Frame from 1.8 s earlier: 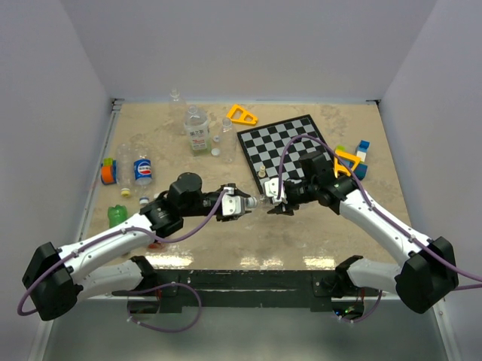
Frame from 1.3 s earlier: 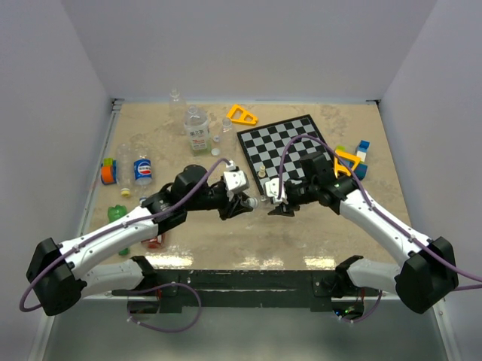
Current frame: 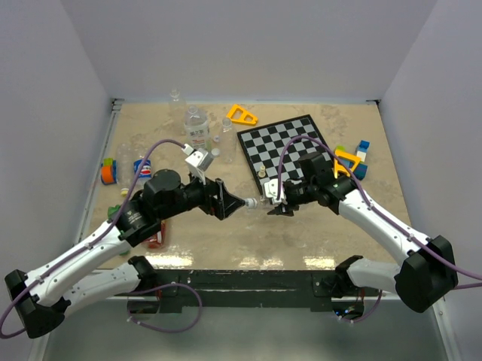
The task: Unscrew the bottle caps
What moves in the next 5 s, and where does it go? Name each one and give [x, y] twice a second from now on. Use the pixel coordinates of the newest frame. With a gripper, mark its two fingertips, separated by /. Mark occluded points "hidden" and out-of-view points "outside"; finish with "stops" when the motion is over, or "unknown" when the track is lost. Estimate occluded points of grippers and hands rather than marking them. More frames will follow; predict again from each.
robot's left gripper: [226, 188]/[244, 201] [215, 173]/[232, 200] [236, 181]/[242, 214] [242, 183]/[245, 215] [241, 182]/[245, 215] [243, 183]/[246, 215] [250, 190]/[251, 216] [252, 199]/[252, 213] [253, 204]/[253, 213] [246, 206]/[250, 210] [244, 206]/[249, 209]

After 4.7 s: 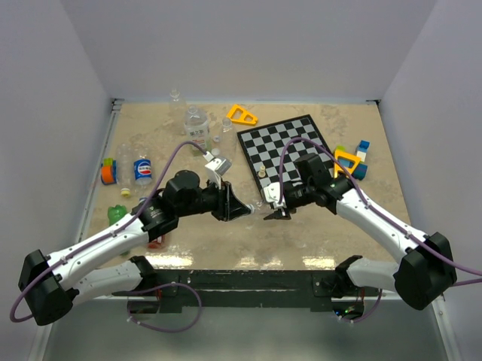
robot's left gripper: [245, 206]/[249, 209] [239, 204]/[252, 212] [225, 192]/[240, 213] [224, 186]/[233, 217] [237, 195]/[239, 225] [248, 197]/[249, 221] [250, 199]/[251, 217] [252, 205]/[252, 211] [246, 204]/[250, 209] [245, 207]/[251, 208] [240, 204]/[253, 207]

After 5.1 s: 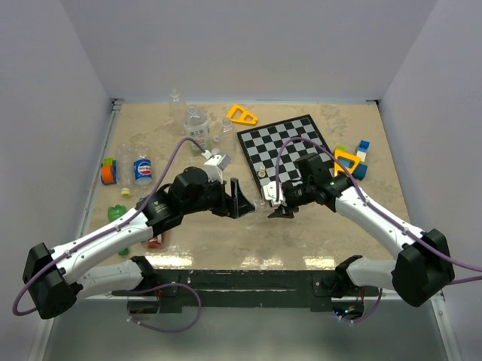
robot's left gripper: [237, 203]/[254, 207] [223, 188]/[241, 207] [231, 183]/[240, 214] [242, 187]/[246, 218] [250, 198]/[250, 221] [251, 203]/[252, 218] [252, 205]/[253, 213] [248, 206]/[252, 210] [246, 207]/[251, 205] [245, 206]/[250, 204] [238, 203]/[251, 197]

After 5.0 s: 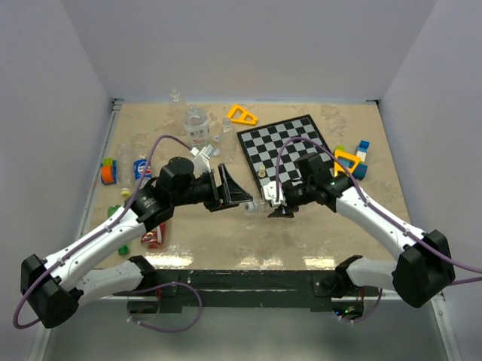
white bottle cap: [249, 207] [249, 207] [249, 207] [249, 207] [249, 207] [251, 206] [251, 205] [247, 203] [242, 202] [225, 180] hidden
robot's left gripper: [238, 203]/[251, 197] [212, 177]/[231, 195] [230, 180]/[239, 212] [242, 185]/[245, 216] [250, 198]/[250, 217] [251, 199]/[251, 215] [250, 201]/[251, 210] [245, 205]/[250, 204] [241, 205]/[244, 199] [222, 181]/[226, 179] [203, 172]/[210, 171]

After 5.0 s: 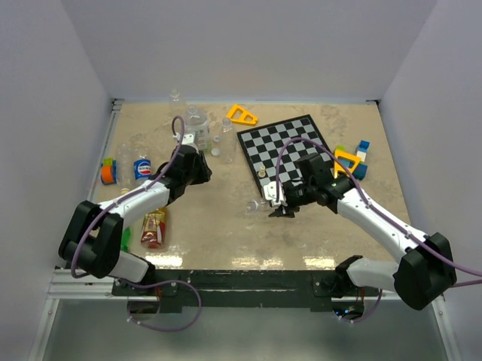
small clear plastic bottle: [264, 204] [265, 203] [265, 203] [263, 193] [264, 193] [266, 193] [265, 193] [263, 194] [244, 178] [220, 154] [200, 137]
robot's left gripper: [203, 172]/[210, 172] [197, 176]/[208, 175] [197, 165]/[215, 165] [234, 192]/[244, 203] [246, 188]/[255, 193] [249, 183]/[256, 186] [254, 182]/[258, 184] [248, 184]/[253, 186] [209, 156]/[217, 157] [191, 137]/[201, 139] [194, 133]/[203, 135]
robot's right gripper: [269, 214]/[266, 200] [269, 214]/[266, 200] [269, 214]/[266, 200] [263, 206]/[263, 192] [262, 204]/[262, 190] [262, 204]/[262, 190] [263, 203]/[263, 190] [262, 211]/[262, 183] [274, 203]/[276, 173] stops

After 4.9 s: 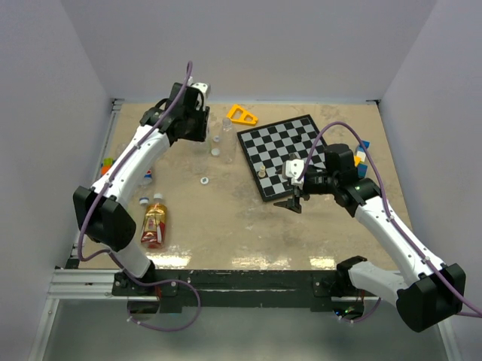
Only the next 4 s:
small clear plastic bottle: [200, 135] [199, 143] [198, 154] stops
robot's left gripper: [195, 134]/[204, 136] [195, 137]/[204, 138] [192, 135]/[205, 137] [184, 132]/[207, 135] [163, 127]/[192, 131] [150, 144]/[180, 149] [148, 153]/[178, 158] [145, 160]/[175, 165] [144, 167]/[174, 172]
robot's right gripper: [274, 203]/[276, 173] [274, 203]/[276, 173] [274, 203]/[276, 173] [274, 202]/[276, 172] [280, 178]/[290, 149] [305, 127]/[336, 108] [316, 120]/[348, 110] [315, 124]/[346, 114] [318, 125]/[348, 115]

